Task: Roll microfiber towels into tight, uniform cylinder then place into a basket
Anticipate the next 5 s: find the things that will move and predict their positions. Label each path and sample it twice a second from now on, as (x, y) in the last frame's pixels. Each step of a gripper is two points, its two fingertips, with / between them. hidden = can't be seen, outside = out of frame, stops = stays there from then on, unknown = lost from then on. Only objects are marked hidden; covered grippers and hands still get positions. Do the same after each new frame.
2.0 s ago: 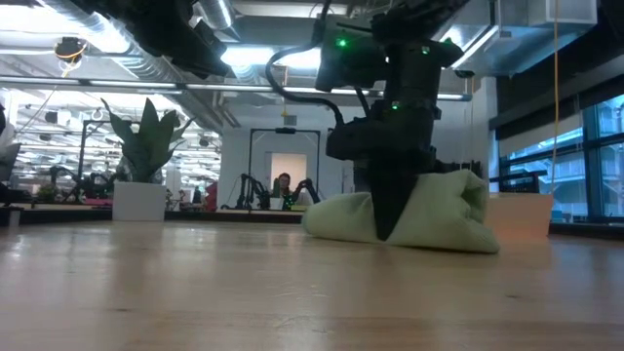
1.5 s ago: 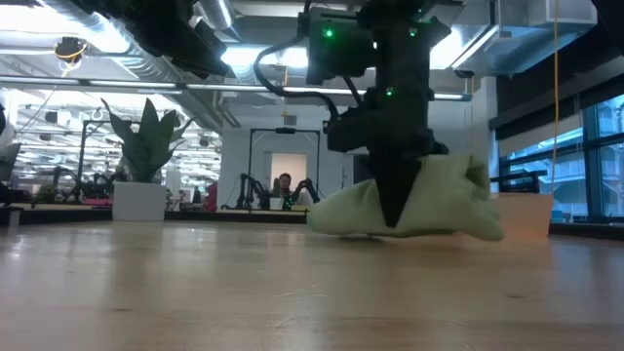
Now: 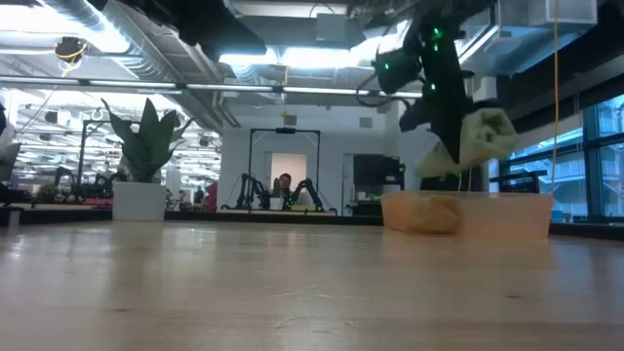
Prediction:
rolled green microfiber towel: (469, 144) (466, 161) (463, 177) (460, 193) (459, 195) (456, 199) stops
robot's left gripper: (265, 51)/(264, 47) (266, 54)/(265, 51) (266, 57)/(265, 55) (267, 64)/(267, 62) (267, 64)/(267, 62) (267, 64)/(267, 62) (267, 64)/(267, 62) (267, 64)/(267, 62) (271, 54)/(271, 52) (239, 11)/(239, 11) outside
robot's right gripper: (461, 161)/(465, 160) (456, 178)/(459, 178) (442, 207)/(446, 206) (447, 214)/(451, 213) (444, 214)/(448, 213) (437, 224)/(443, 223) (430, 223)/(447, 221) (423, 183)/(441, 181) (415, 104)/(431, 106) (423, 31)/(424, 32) outside

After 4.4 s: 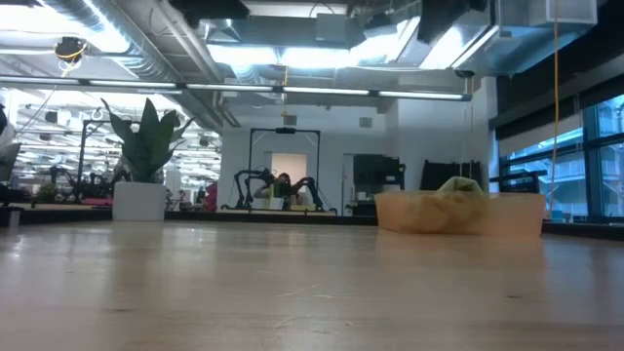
robot's left gripper: (252, 16)/(252, 16) outside outside (144, 13)/(144, 13) (156, 45)/(156, 45) (167, 85)/(167, 85) stops
robot's right gripper: (420, 44)/(426, 46) outside outside outside outside (523, 26)/(523, 26) (497, 82)/(495, 83) (497, 91)/(496, 92) stops

